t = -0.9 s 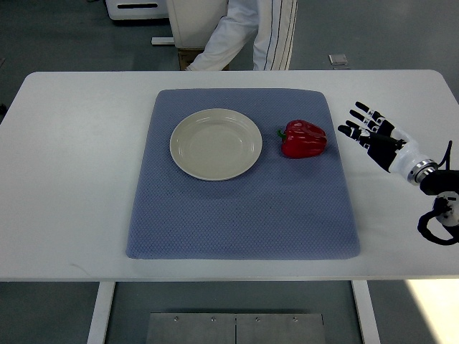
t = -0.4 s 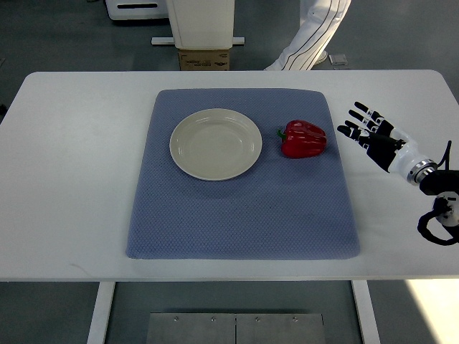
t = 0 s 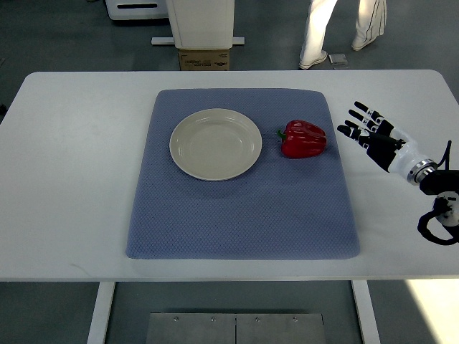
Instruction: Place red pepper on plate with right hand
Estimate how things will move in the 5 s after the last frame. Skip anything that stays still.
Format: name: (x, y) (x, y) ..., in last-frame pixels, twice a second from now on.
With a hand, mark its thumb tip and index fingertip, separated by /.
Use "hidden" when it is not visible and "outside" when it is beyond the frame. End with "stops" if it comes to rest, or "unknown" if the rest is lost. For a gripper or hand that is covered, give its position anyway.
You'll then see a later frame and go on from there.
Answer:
five-fingered robot hand: (338, 128)/(355, 102) (338, 124)/(356, 100) (339, 115)/(357, 91) (346, 105)/(367, 81) (342, 106)/(364, 69) (324, 119)/(339, 67) (299, 142)/(301, 82) (290, 154)/(285, 97) (292, 157)/(285, 105) (292, 160)/(285, 114) (289, 154)/(283, 116)

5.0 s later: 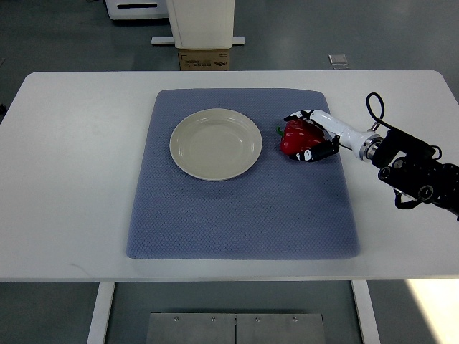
red bell pepper: (302, 137) (292, 95) (240, 95) (213, 114) (221, 135) (226, 149) (229, 151) stops
five-fingered robot hand: (290, 157)/(284, 119) (279, 115)/(275, 75) (228, 117)/(221, 74) (202, 136)/(190, 94) (210, 157)/(198, 117) (216, 170)/(204, 131) (218, 172)/(206, 134) (219, 171)/(208, 126) (221, 166)/(209, 105) (226, 133)/(224, 69) (272, 110)/(289, 58)

